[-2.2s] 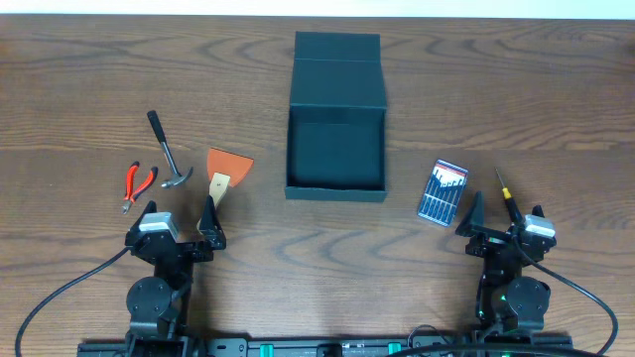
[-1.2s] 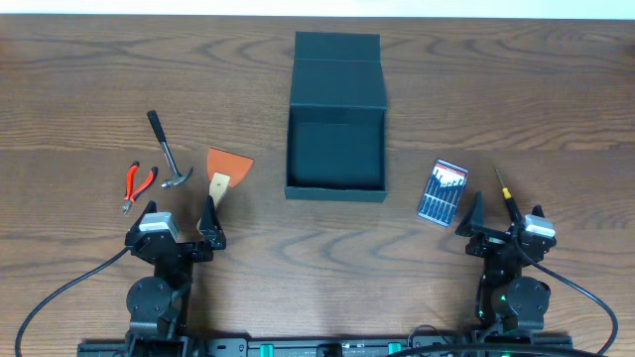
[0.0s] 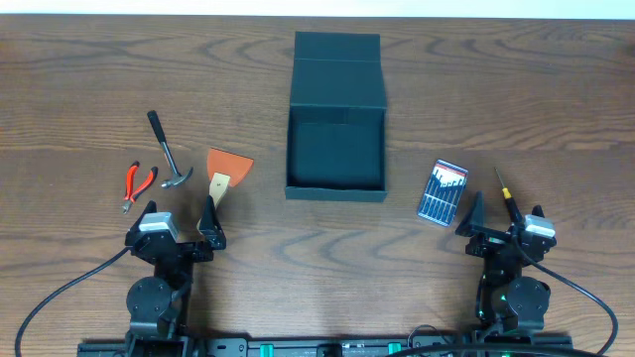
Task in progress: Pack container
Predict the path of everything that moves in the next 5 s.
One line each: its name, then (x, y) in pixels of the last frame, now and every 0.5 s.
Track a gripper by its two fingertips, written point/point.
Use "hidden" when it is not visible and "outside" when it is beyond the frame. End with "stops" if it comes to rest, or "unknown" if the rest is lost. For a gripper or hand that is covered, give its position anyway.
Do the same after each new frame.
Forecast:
robot's left gripper: (156, 203)/(209, 201) (156, 203)/(209, 201) (156, 203)/(209, 201) (166, 223)/(217, 220) (165, 210)/(219, 204) stops
robot's right gripper: (479, 193)/(532, 207) (479, 193)/(532, 207) (478, 193)/(531, 205) (445, 202)/(491, 206) (453, 206)/(505, 222) (462, 181)/(516, 198) (423, 155)/(471, 172) (426, 165)/(470, 184) (436, 162)/(480, 181) (428, 189)/(472, 205) (431, 193)/(467, 206)

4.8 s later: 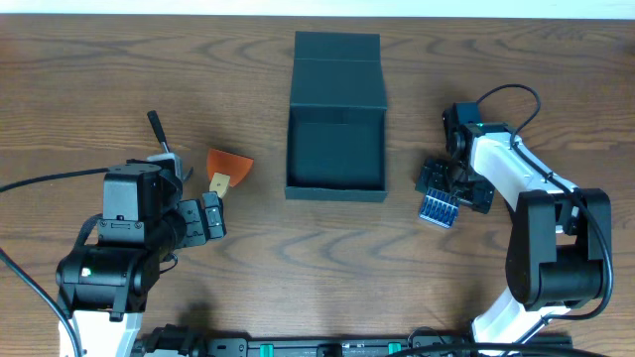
blue precision screwdriver set: (443, 193) (449, 196) (452, 194) (452, 191) (452, 191) (452, 189) (452, 188) (446, 184) (444, 177) (440, 158) (389, 134)
robot's right gripper: (428, 192)/(471, 207) (434, 194)/(463, 204) (437, 193)/(461, 201) (437, 188)/(461, 197) (437, 188)/(461, 197) (437, 186)/(461, 195) (437, 186)/(461, 194) (431, 183)/(456, 190) (430, 176)/(455, 183) (427, 166)/(454, 168) (369, 144)/(394, 131)

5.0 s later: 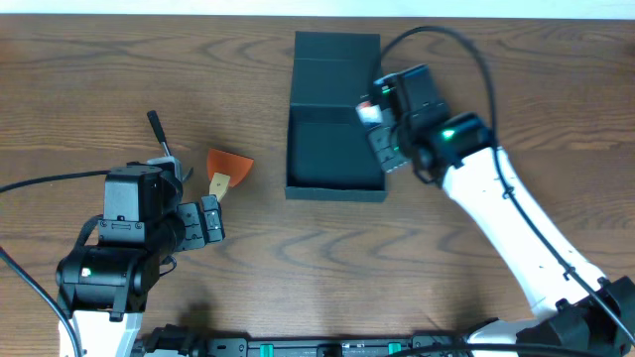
blue precision screwdriver set: (389, 134) (332, 155) (334, 165) stops
robot's right gripper: (369, 144)/(394, 131) (330, 162)/(344, 139) (331, 173)/(342, 151) (336, 178)/(346, 157) (330, 177)/(347, 144) (387, 103)/(433, 84) (512, 146)/(575, 156) (509, 200)/(564, 207) (492, 212)/(537, 217) (489, 206)/(532, 210) (487, 210)/(522, 214)

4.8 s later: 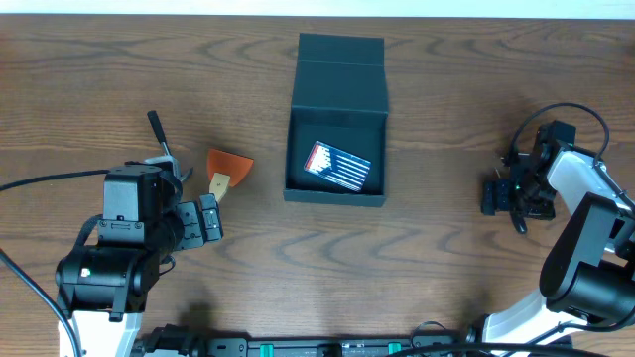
black and yellow screwdriver: (511, 201) (509, 201) (508, 200) (506, 199) (501, 181) (447, 132) (370, 137) (324, 157) (327, 169) stops
robot's left gripper: (161, 213)/(216, 207) (161, 213)/(216, 207) (161, 213)/(216, 207) (161, 213)/(216, 207) (161, 213)/(216, 207) (161, 213)/(216, 207) (161, 213)/(216, 207) (161, 213)/(216, 207) (161, 213)/(216, 207) (161, 213)/(216, 207) (156, 196)/(214, 204)
robot's right gripper: (485, 210)/(525, 215) (495, 210)/(515, 213) (501, 211)/(507, 211) (502, 210)/(503, 210) (497, 198)/(498, 198) (457, 146)/(458, 145) (338, 132)/(338, 131) (329, 168)/(329, 167) (337, 175)/(343, 159) (326, 144)/(349, 102) (505, 60)/(572, 61)

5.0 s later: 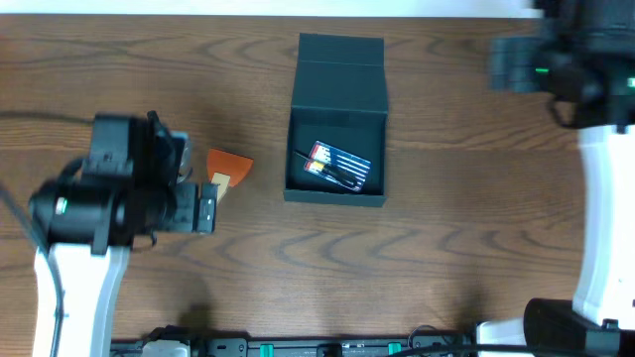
orange scraper with wooden handle: (222, 185) (222, 185) (222, 185) (222, 185) (222, 185) (222, 185) (222, 185) (222, 186) (222, 185) (222, 172) (246, 125)
robot's left gripper: (156, 196)/(214, 204) (168, 183)/(218, 194) (177, 196)/(223, 207) (186, 197)/(229, 209) (196, 196)/(237, 207) (196, 198)/(238, 208) (203, 205)/(228, 211) (212, 208)/(218, 209) (214, 209)/(218, 209) (214, 191)/(217, 192) (243, 143)/(247, 145)
robot's right gripper: (505, 60)/(572, 61) (534, 92)/(592, 111) (508, 124)/(558, 141) (497, 137)/(545, 153) stops

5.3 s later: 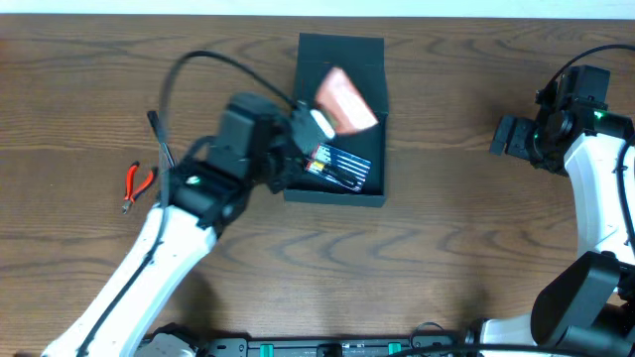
black and yellow screwdriver: (326, 169) (326, 169) (326, 173) (324, 181) stops
orange scraper with wooden handle: (323, 117) (343, 148) (341, 155) stops
robot's left gripper: (305, 140)/(307, 144) (321, 161)/(322, 165) (317, 155)/(324, 182) (315, 150)/(326, 183) (245, 106)/(290, 139) (163, 155)/(210, 129) (187, 178)/(204, 135) (169, 179)/(186, 138) (171, 180)/(189, 141) (174, 181)/(189, 141) (173, 195)/(186, 155)

